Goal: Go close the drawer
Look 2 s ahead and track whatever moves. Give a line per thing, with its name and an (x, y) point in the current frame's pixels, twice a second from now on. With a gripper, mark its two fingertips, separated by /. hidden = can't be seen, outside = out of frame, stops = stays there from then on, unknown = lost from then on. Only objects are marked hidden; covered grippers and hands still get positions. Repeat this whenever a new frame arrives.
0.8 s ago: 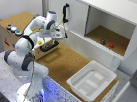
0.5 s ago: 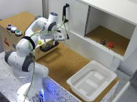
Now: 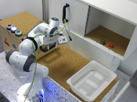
wooden drawer with black handle: (44, 46) (44, 46) (43, 45) (40, 43) (38, 41)
gripper: (57, 44)/(49, 46) (57, 45)/(51, 48) (57, 45)/(54, 47) (53, 44)/(53, 44) (48, 41)/(48, 41)

